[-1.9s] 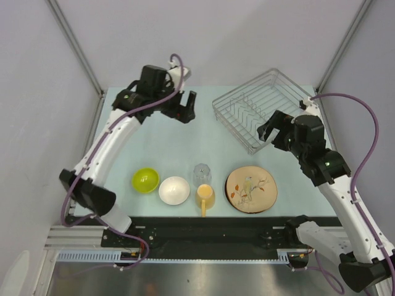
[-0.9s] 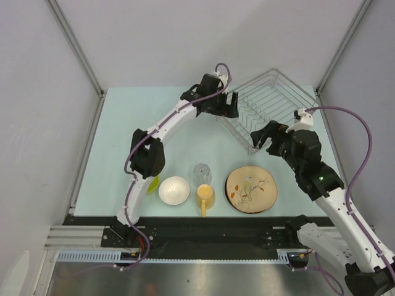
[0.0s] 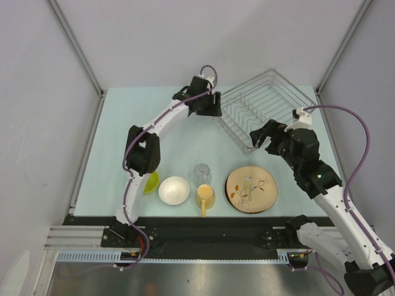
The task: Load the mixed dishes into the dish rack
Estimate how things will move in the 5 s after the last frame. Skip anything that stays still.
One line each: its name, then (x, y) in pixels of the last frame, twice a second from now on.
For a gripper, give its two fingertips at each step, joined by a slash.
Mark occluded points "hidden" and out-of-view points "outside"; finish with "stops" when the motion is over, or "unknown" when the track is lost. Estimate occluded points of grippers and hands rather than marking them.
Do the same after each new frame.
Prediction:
wire dish rack: (263, 110) (251, 110) (226, 110) (224, 110) (219, 115) (212, 120) (209, 124) stops
robot's left gripper: (209, 114)/(221, 115) (190, 106)/(202, 106) (164, 102)/(176, 101) (162, 103)/(174, 102) (158, 102)/(171, 102) (154, 97)/(167, 96) (155, 89)/(171, 89) (147, 125)/(164, 126) (155, 134)/(171, 136) (150, 135)/(166, 138) (151, 120)/(167, 124)
robot's right gripper: (252, 133)/(271, 137) (252, 131)/(272, 136) (272, 113)/(292, 120) (270, 105)/(289, 111) (268, 120)/(287, 125) (246, 135)/(266, 139) (237, 141)/(258, 144) (257, 115)/(279, 121) (249, 125)/(270, 129) (245, 143)/(265, 146) (242, 147)/(262, 150)

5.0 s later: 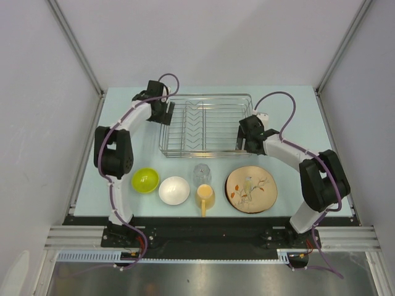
lime green bowl: (146, 180) (146, 180) (146, 180) (146, 180) (144, 181) (126, 126) (164, 106) hidden hidden (175, 115) (176, 120)
robot's left gripper: (151, 120)/(167, 124) (137, 108)/(158, 114) (125, 171)/(143, 179) (127, 175)/(143, 181) (137, 180)/(137, 180) (113, 123)/(113, 123) (156, 96)/(156, 96) (155, 93)/(155, 93) (164, 98)/(164, 98) (166, 103)/(166, 103) (166, 102)/(173, 115)
robot's right gripper: (242, 147)/(262, 150) (244, 129)/(265, 132) (252, 131)/(273, 135) (255, 131)/(277, 136) (254, 133)/(275, 137) (196, 169)/(214, 156) (178, 192)/(193, 174) (173, 202)/(185, 182) (170, 217)/(178, 195) (172, 217)/(179, 198) (172, 210)/(179, 195)

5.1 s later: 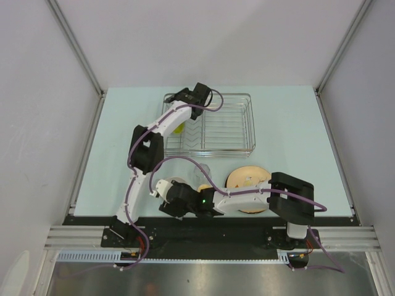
white bowl: (176, 191) (180, 189) (178, 187) (174, 144) (173, 116) (172, 122) (173, 127) (174, 132) (174, 134) (172, 136) (172, 136)
robot's left gripper: (166, 102)/(173, 115) (165, 96)/(174, 113) (139, 66)/(157, 81) (115, 88)/(136, 99) (111, 105)/(133, 114) (109, 115)/(131, 122) (105, 123)/(127, 129) (105, 124)/(127, 130) (105, 125)/(127, 131) (105, 125)/(127, 131) (104, 120)/(126, 126)
robot's right gripper: (172, 210)/(179, 195) (174, 205)/(176, 200) (174, 201)/(174, 201) (160, 170)/(160, 170) (176, 102)/(176, 102) (173, 113)/(173, 113) (175, 122)/(175, 122) (176, 123)/(176, 123) (175, 126)/(175, 126) (171, 134)/(173, 139) (190, 114)/(197, 119)

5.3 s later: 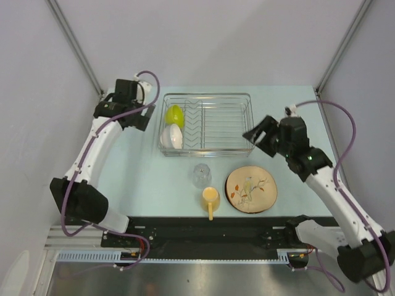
beige bird-pattern plate: (252, 189) (252, 189) (252, 189) (252, 189) (252, 188) (252, 188) (251, 188) (251, 187) (252, 184) (251, 182) (246, 176)
robot's left gripper: (119, 115)/(141, 124) (182, 117)/(197, 136) (204, 136)/(214, 157) (213, 151)/(219, 172) (217, 154)/(221, 174) (217, 153)/(221, 174) (218, 152)/(222, 172) (216, 152)/(220, 172) (218, 150)/(222, 170) (219, 148)/(224, 168) (215, 123)/(224, 144)
robot's right gripper: (244, 135)/(256, 143) (271, 190)/(285, 203) (267, 198)/(281, 213) (267, 194)/(272, 202) (269, 195)/(272, 201) (270, 195)/(273, 199) (270, 197)/(273, 202) (271, 201)/(272, 203) (272, 196)/(272, 196) (272, 195)/(272, 195) (269, 184)/(269, 184)

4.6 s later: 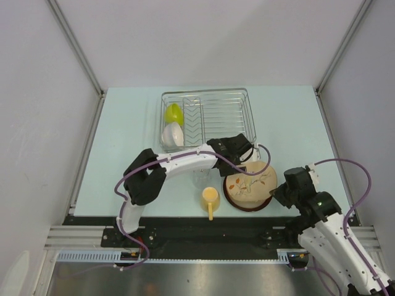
beige bird-pattern plate: (251, 182) (244, 174) (239, 161) (236, 124) (223, 109) (211, 109) (206, 106) (203, 103) (197, 102) (193, 104) (194, 104)
robot's left gripper: (220, 147)/(225, 167) (203, 112)/(215, 133) (176, 119)/(192, 136) (159, 121)/(177, 134) (140, 125)/(160, 134) (139, 126)/(158, 134) (138, 128)/(157, 136) stops
robot's right gripper: (272, 193)/(272, 193) (264, 179)/(264, 179) (259, 158)/(259, 158) (254, 119)/(254, 119) (228, 91)/(228, 91) (212, 90)/(212, 90) (204, 93)/(204, 93) (205, 96)/(205, 96) (194, 96)/(194, 96) (187, 100)/(187, 100) (187, 97)/(187, 91)

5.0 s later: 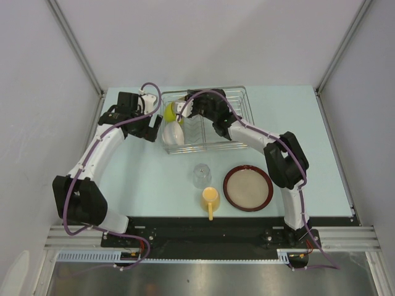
red-rimmed plate: (248, 188) (248, 188) (248, 188) (248, 188) (248, 188) (248, 187) (246, 187) (245, 186) (245, 186) (248, 181) (249, 178)
robot's left gripper: (136, 129)/(156, 137) (136, 129)/(156, 137) (135, 121)/(155, 129) (194, 121)/(207, 140) (211, 139)/(220, 159) (215, 144)/(221, 164) (214, 148)/(218, 168) (218, 157)/(215, 177) (222, 163)/(218, 183) (227, 168)/(222, 187) (226, 166)/(221, 186)
robot's right gripper: (187, 97)/(187, 91) (186, 106)/(190, 91) (231, 85)/(253, 78) (275, 157)/(291, 174) (261, 187)/(276, 203) (259, 186)/(270, 202) (257, 183)/(266, 198) (258, 182)/(266, 198) (258, 182)/(266, 198) (260, 182)/(266, 194) (264, 191)/(264, 191)

